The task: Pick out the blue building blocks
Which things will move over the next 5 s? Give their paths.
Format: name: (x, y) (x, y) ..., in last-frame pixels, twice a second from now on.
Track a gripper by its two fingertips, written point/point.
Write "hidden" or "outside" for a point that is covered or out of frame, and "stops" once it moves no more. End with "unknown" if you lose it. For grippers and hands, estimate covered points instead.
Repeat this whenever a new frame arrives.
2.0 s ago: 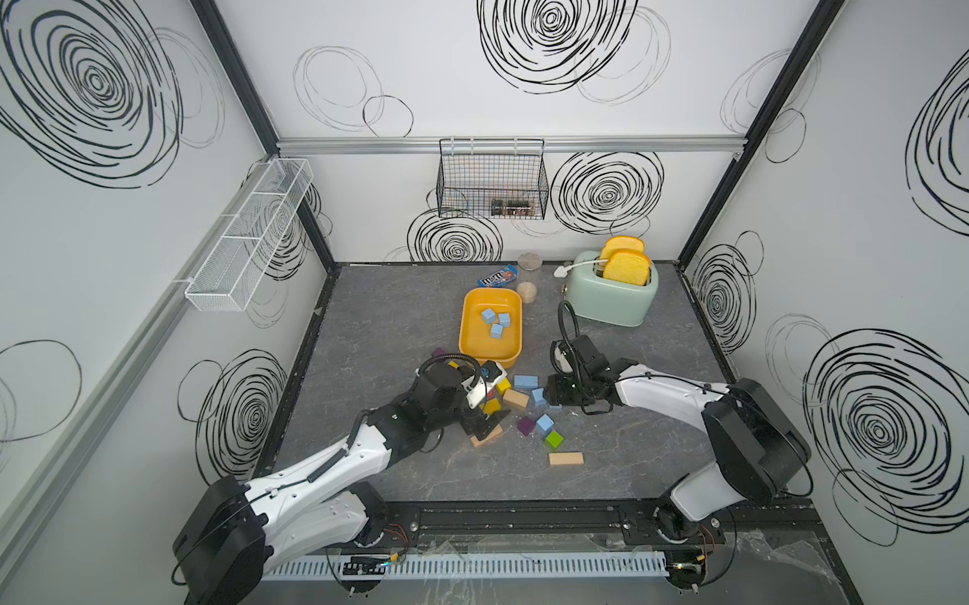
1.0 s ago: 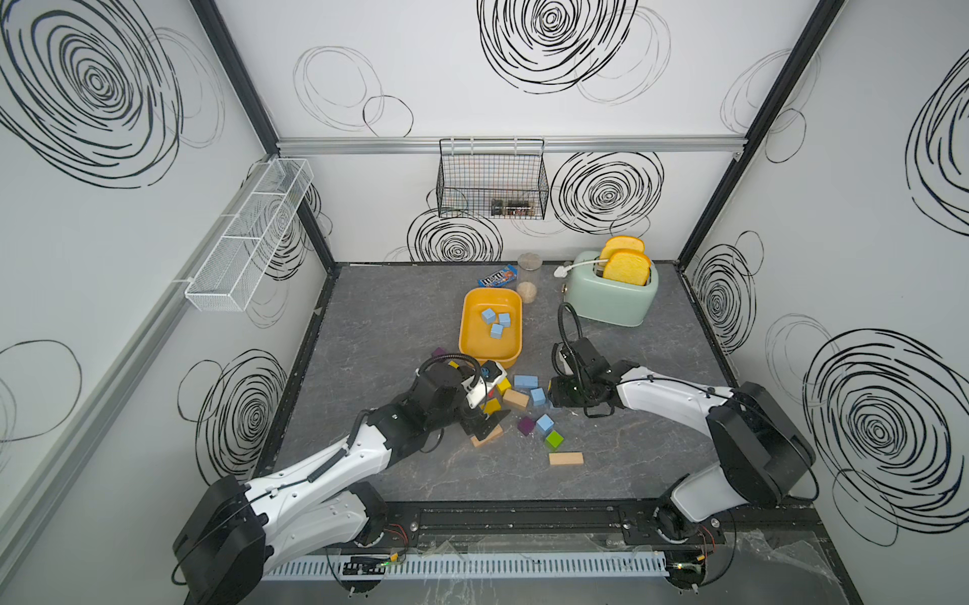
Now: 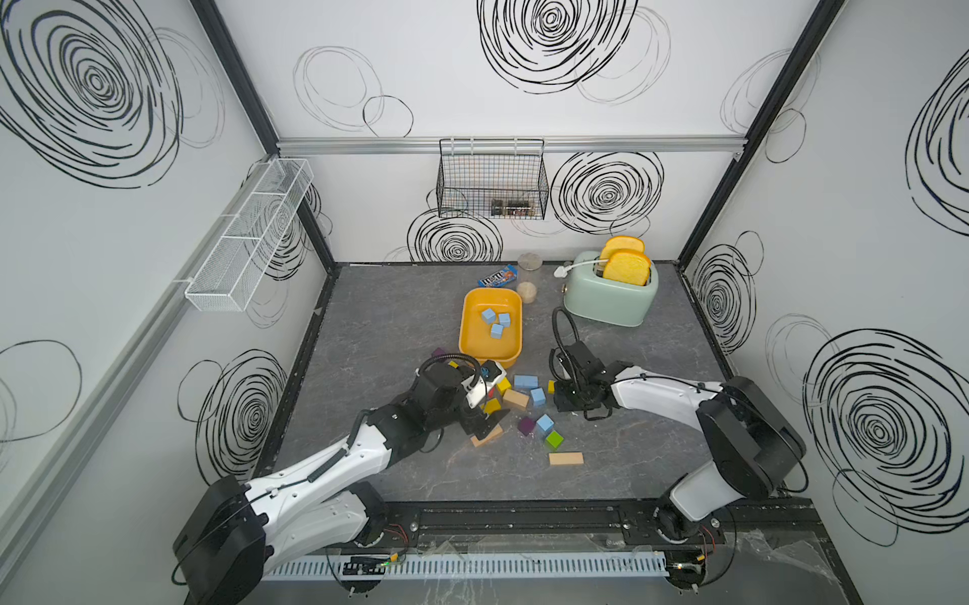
light blue cube: hidden hidden hidden hidden hidden (507, 325) (491, 321) (481, 325) hidden hidden hidden
left gripper: (509, 411)/(491, 395) (507, 409)/(489, 392) (505, 406)/(486, 389) (495, 388)/(476, 375) (484, 367)/(463, 357) (475, 351)/(452, 344) (473, 357)/(450, 350) (471, 368)/(450, 359) (468, 375)/(448, 365) stops
right gripper: (556, 408)/(556, 393) (559, 402)/(556, 387) (563, 395)/(556, 378) (547, 375)/(539, 359) (528, 352)/(519, 338) (509, 334)/(500, 320) (494, 330)/(485, 318) (486, 335)/(477, 322) (480, 337)/(472, 325) stops

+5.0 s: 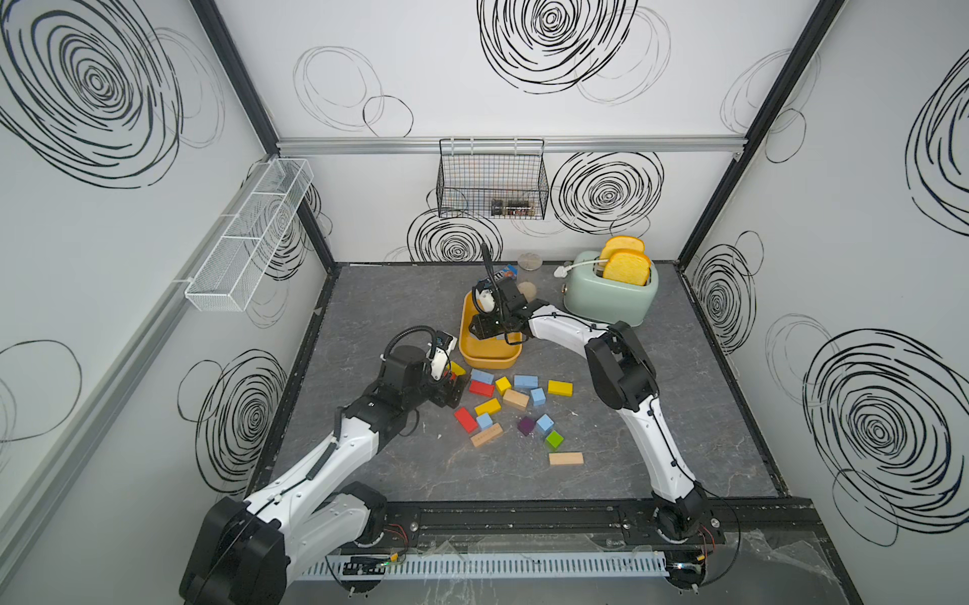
left gripper: (468, 377)/(448, 366) (474, 384)/(455, 372) (481, 391)/(461, 379) (488, 403)/(468, 390) (496, 424)/(477, 409) (499, 430)/(479, 415) (500, 431)/(480, 416) (498, 428)/(478, 414) (495, 423)/(475, 411) stops
right gripper: (480, 340)/(468, 324) (487, 337)/(474, 319) (494, 333)/(481, 314) (509, 343)/(495, 323) (537, 371)/(523, 350) (552, 407)/(537, 387) (558, 433)/(542, 414) (554, 437)/(539, 418) stops

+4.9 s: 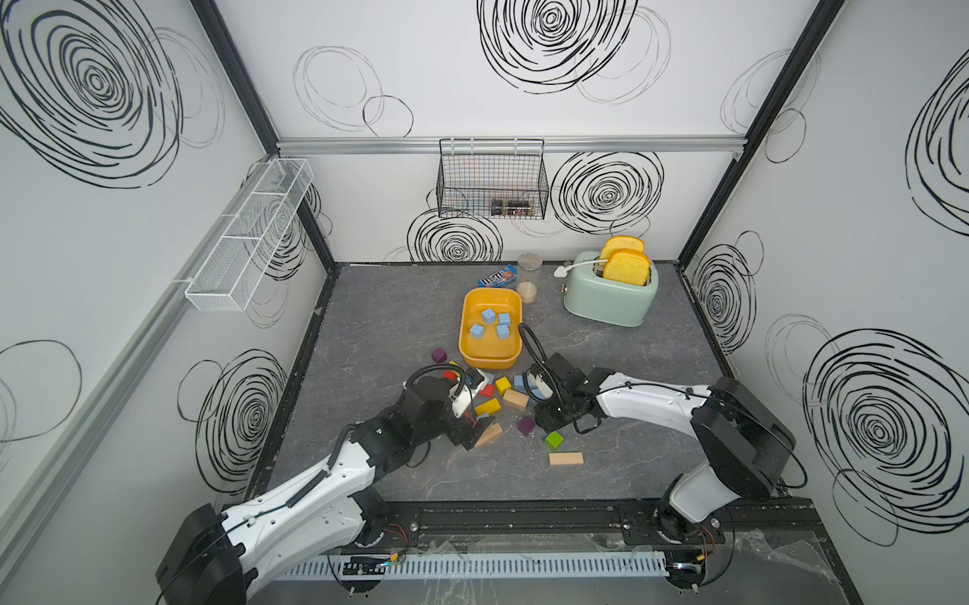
left gripper: (492, 419)/(472, 408) (493, 417)/(473, 405) (493, 415)/(474, 402) (490, 402)/(469, 389) (485, 385)/(464, 374) (479, 369)/(458, 360) (479, 360)/(457, 352) stops
right gripper: (548, 433)/(538, 419) (548, 429)/(538, 416) (548, 426)/(538, 412) (541, 402)/(530, 389) (532, 374)/(521, 361) (523, 346)/(512, 332) (519, 321)/(510, 307) (514, 312)/(506, 299) (506, 310)/(498, 298) stops

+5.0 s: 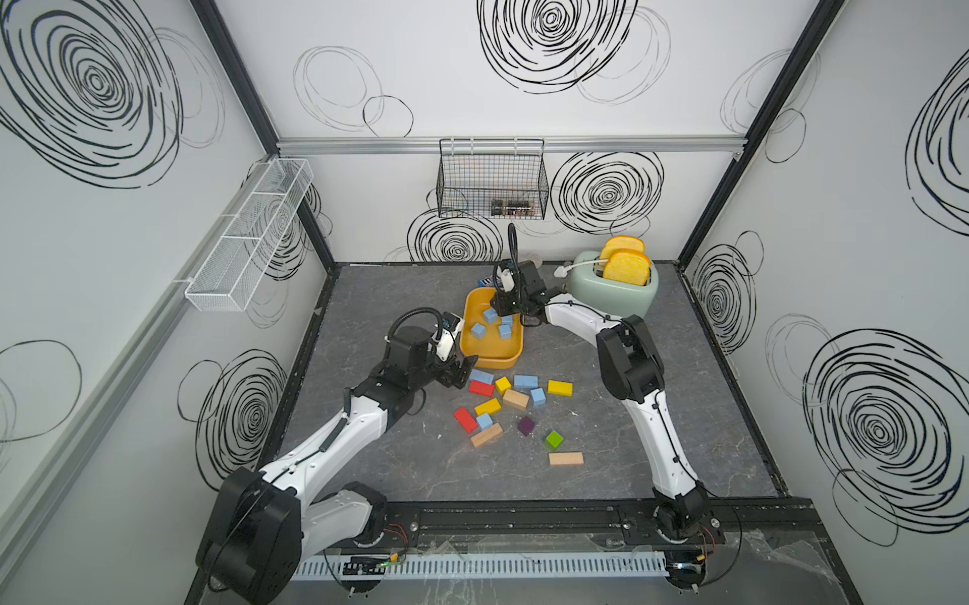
left gripper: (478, 357)/(456, 349) (478, 357)/(456, 349) (478, 357)/(456, 349) (478, 354)/(456, 347) (478, 349)/(455, 344) (477, 348)/(454, 345) (483, 384)/(474, 368) (489, 420)/(494, 392) (494, 431)/(497, 402) (498, 437)/(503, 408) (503, 433)/(507, 405)
right gripper: (500, 313)/(492, 301) (499, 313)/(491, 301) (498, 314)/(489, 301) (497, 312)/(485, 296) (504, 306)/(493, 287) (528, 346)/(515, 322) (545, 392)/(528, 368) (562, 439)/(542, 413) (568, 457)/(545, 431) stops

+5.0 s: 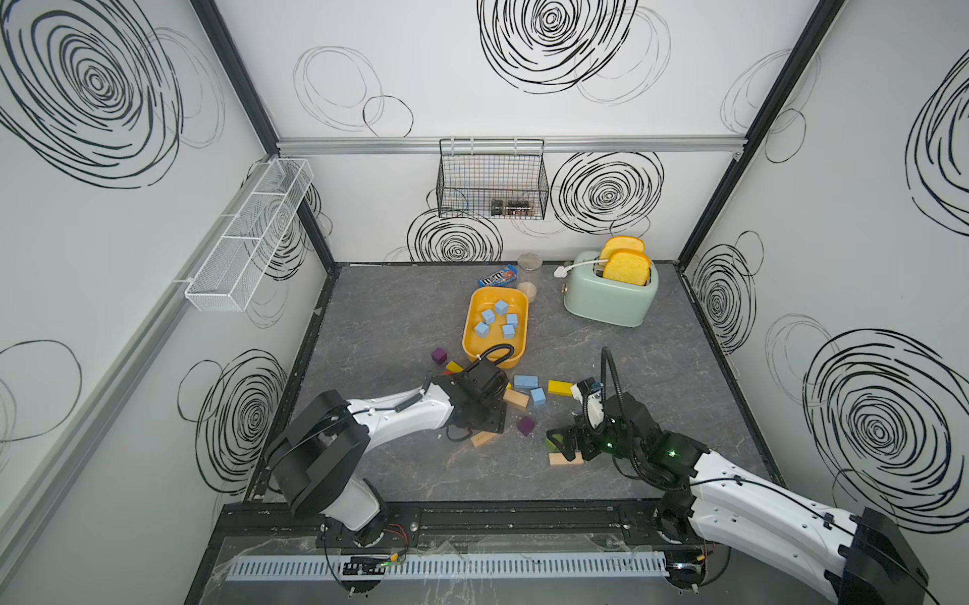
left gripper: (503, 433)/(507, 405) (501, 431)/(507, 405) (495, 428)/(500, 408) (492, 424)/(496, 407) (489, 422)/(493, 405) (488, 422)/(491, 405) (484, 419)/(488, 402) (481, 417)/(486, 401) (478, 394)/(482, 377) (474, 371)/(477, 354) (477, 346)/(481, 329)
right gripper: (569, 460)/(547, 433) (569, 460)/(547, 433) (569, 458)/(547, 433) (569, 457)/(547, 432) (569, 457)/(547, 431) (568, 457)/(547, 431) (568, 457)/(547, 431) (568, 457)/(547, 431) (560, 430)/(540, 405) (551, 404)/(534, 378) (547, 373)/(531, 348)

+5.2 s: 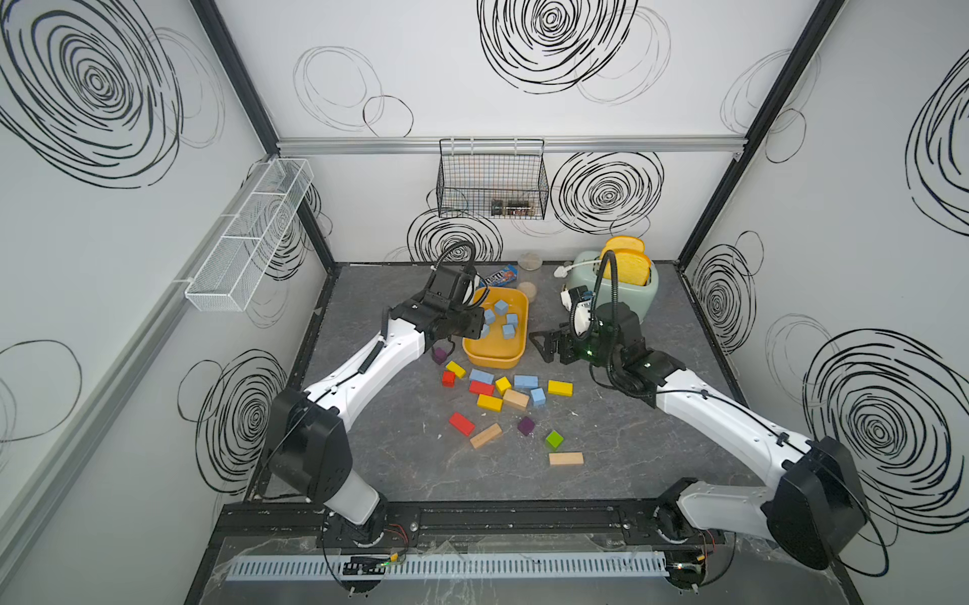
left gripper: (480, 336)/(484, 318) (495, 327)/(500, 310) (504, 324)/(507, 307) (503, 326)/(506, 309) (503, 327)/(506, 309) (505, 328)/(508, 306) (506, 324)/(509, 300) (500, 337)/(505, 311) (485, 376)/(495, 349) (473, 395)/(484, 370) (466, 396)/(477, 371)
right gripper: (547, 360)/(530, 336) (548, 354)/(533, 331) (548, 354)/(535, 331) (548, 356)/(535, 332) (548, 358)/(535, 334) (549, 359)/(535, 336) (550, 362)/(535, 340) (548, 381)/(533, 361) (547, 400)/(534, 382) (546, 408)/(534, 392) (544, 411)/(531, 396)

